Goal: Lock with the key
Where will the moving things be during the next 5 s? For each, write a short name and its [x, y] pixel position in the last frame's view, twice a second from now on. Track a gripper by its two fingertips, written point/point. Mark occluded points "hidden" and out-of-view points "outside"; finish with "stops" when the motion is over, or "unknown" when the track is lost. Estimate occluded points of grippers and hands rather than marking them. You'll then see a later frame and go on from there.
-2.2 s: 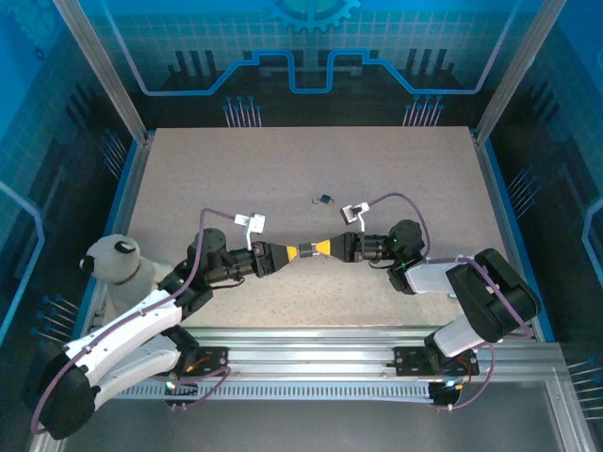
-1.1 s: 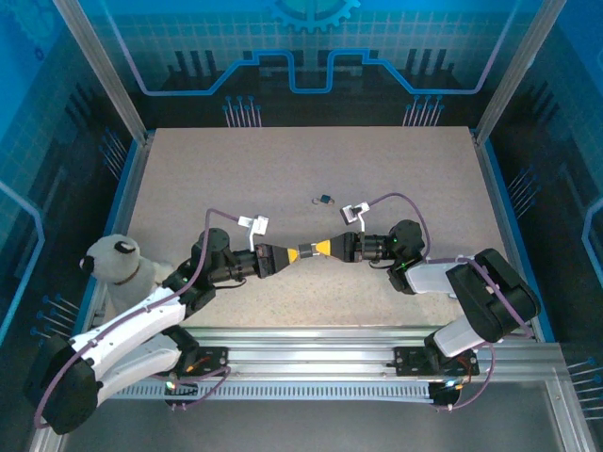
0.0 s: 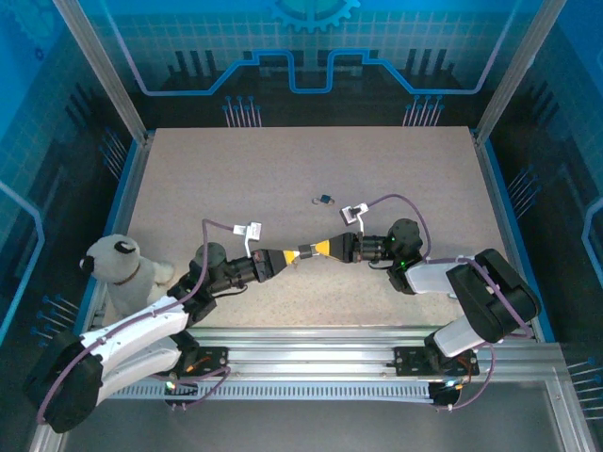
black padlock: [308, 250] [316, 243] [315, 249] [314, 255] [302, 260] [290, 261] [275, 253] [259, 244] [249, 240] stops
silver keys of the black padlock: [295, 256] [288, 250] hidden hidden hidden hidden [238, 237] stops
robot's left gripper: [293, 253]/[293, 253] [285, 247]/[285, 247] [256, 245]/[256, 245] [230, 243]/[230, 243] [231, 235]/[231, 235] [231, 232]/[234, 231] [223, 230]/[239, 221] [200, 233]/[224, 217] stops
robot's right gripper: [317, 247]/[317, 247] [325, 240]/[325, 240] [330, 235]/[330, 235] [322, 252]/[322, 252] [310, 261]/[310, 261] [297, 259]/[297, 259] [281, 250]/[281, 250] [260, 236]/[260, 236] [251, 237]/[251, 237] [251, 235]/[252, 235] [250, 231]/[256, 229]

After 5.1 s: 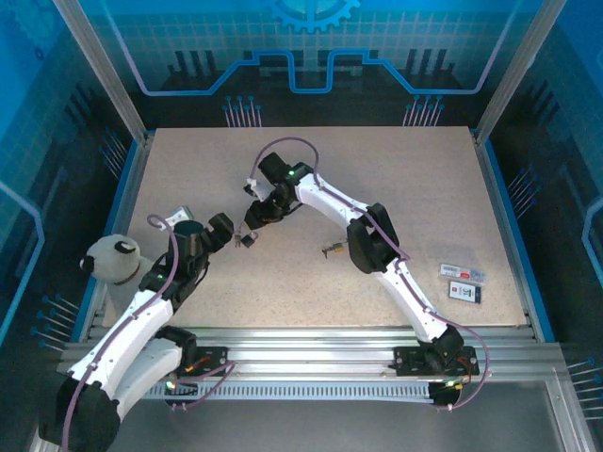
robot's right gripper: [249, 229]/[257, 227] [255, 212]/[280, 200] [298, 208]/[332, 200] [323, 238]/[358, 242] [312, 249]/[345, 259] [315, 246]/[343, 259] [320, 240]/[342, 253] [323, 240]/[342, 251] [325, 236]/[341, 243] [326, 237]/[344, 242] [326, 241]/[341, 243]

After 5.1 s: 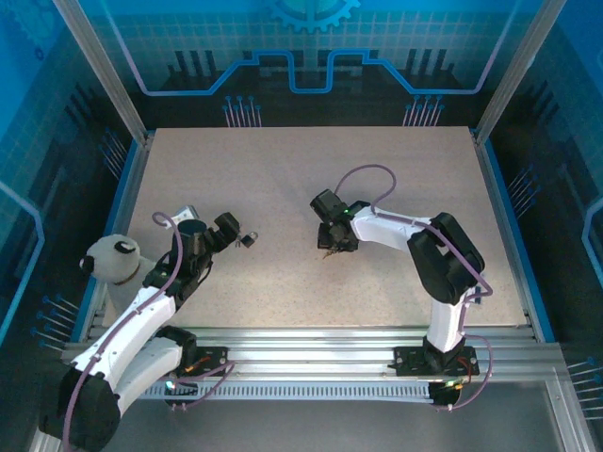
brass padlock with keys: [333, 248] [333, 248] [332, 248] [332, 248] [328, 249] [321, 251] [317, 251] stops
robot's left gripper: [203, 236]/[229, 219] [203, 236]/[229, 219] [203, 236]/[229, 219] [203, 236]/[229, 219] [203, 236]/[229, 219] [207, 237]/[233, 221] [224, 240]/[248, 225] [259, 245]/[282, 231] [284, 242]/[302, 230] [294, 242]/[306, 234] [299, 243]/[307, 237]
robot's right gripper: [326, 242]/[341, 244] [328, 245]/[341, 245] [329, 245]/[339, 245] [331, 244]/[337, 244] [329, 245]/[335, 245] [322, 251]/[327, 251] [317, 252]/[323, 252] [314, 252]/[320, 253] stops

